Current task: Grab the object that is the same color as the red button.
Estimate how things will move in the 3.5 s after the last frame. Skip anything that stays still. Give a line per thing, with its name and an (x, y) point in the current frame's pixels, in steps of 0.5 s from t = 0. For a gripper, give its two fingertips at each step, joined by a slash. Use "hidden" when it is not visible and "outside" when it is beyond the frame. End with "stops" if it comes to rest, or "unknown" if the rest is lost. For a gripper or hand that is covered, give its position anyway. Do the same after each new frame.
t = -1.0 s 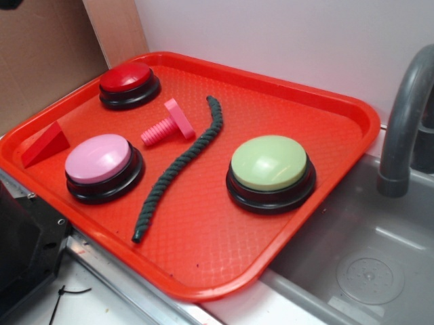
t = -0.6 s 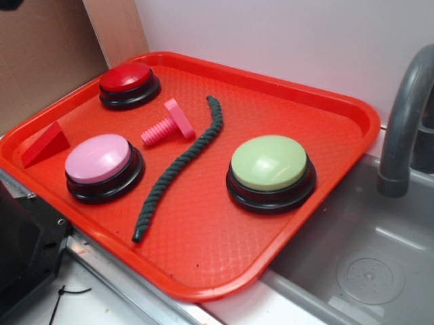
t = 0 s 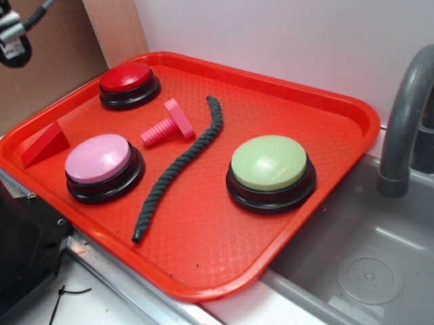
red triangular block: (47, 144) (47, 144) (47, 144) (47, 144) (48, 144) (49, 138) (47, 110) (80, 53)
robot's right gripper: outside/(23, 55) (7, 71)/(25, 93) (15, 107)/(35, 130) (21, 127)/(40, 149) (42, 138)/(58, 158) (46, 139)/(59, 156) (52, 105)/(73, 113) (93, 41)/(118, 41)

